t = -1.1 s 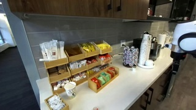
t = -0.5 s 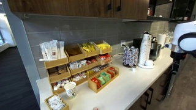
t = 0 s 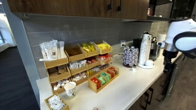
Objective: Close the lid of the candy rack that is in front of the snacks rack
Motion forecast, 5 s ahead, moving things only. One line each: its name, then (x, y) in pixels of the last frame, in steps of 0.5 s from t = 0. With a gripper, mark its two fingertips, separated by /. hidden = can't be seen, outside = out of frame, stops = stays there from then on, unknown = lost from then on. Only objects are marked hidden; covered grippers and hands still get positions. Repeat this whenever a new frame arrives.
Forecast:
gripper: (165, 65)/(165, 72) (137, 60)/(138, 67) (128, 58)/(130, 66) (128, 58)/(130, 66) (126, 60)/(124, 67) (120, 61)/(115, 66) (114, 61)/(108, 64) (109, 60)/(103, 63) (107, 60)/(101, 62) (106, 61)/(100, 64) (107, 62)/(100, 65)

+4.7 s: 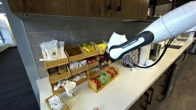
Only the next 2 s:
clear candy rack lid: (99, 69) (100, 69) (104, 74) stops
gripper: (106, 62)/(100, 65) (107, 62)/(101, 65) (108, 63)/(102, 66) (109, 63)/(102, 67) (114, 63)/(108, 67)

